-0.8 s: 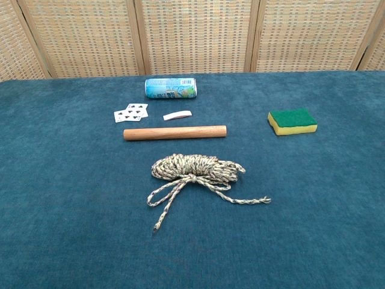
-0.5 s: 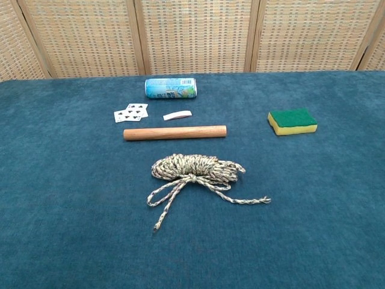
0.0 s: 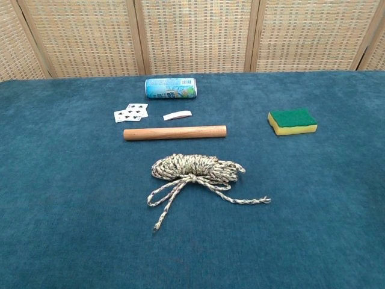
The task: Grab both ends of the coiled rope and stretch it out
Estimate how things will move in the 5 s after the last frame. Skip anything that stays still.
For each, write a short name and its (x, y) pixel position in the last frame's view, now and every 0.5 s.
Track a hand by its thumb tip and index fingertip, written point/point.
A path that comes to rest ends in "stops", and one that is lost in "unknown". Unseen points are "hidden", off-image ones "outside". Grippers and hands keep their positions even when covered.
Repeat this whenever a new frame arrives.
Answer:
left robot hand: outside outside outside outside outside outside outside (54, 190)/(87, 155) (87, 201)/(114, 173) (133, 216)/(152, 199) (152, 225)/(166, 214)
right robot hand: outside (324, 179)/(307, 159) (273, 203)/(262, 187) (268, 206)/(261, 195) (262, 206)/(258, 200) (257, 199)/(256, 195) (261, 187)/(260, 184) (263, 181)/(261, 178) (262, 182)/(260, 179) (261, 184)/(259, 181) (259, 184)/(257, 181)

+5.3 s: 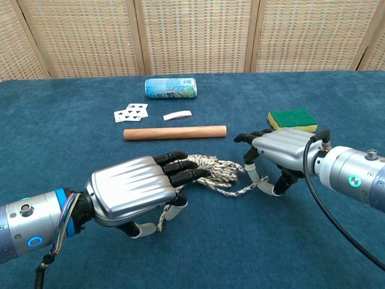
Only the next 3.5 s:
coiled speckled rope: (195, 173) (195, 173) (195, 173) (195, 173) (195, 172) (191, 165) (166, 162) (160, 171)
left robot hand: (155, 228)/(167, 219) (160, 229)/(169, 224) (162, 230)/(170, 226) (162, 229)/(167, 228) (137, 204)/(140, 201) (48, 161)/(51, 157) (8, 151)/(9, 148) (0, 150)/(9, 99)
right robot hand: (259, 184)/(256, 181) (259, 184)/(257, 181) (260, 184)/(259, 181) (262, 184)/(260, 181) (265, 178)/(263, 175) (295, 155)/(293, 152) (340, 149)/(338, 146) (355, 152)/(329, 100)

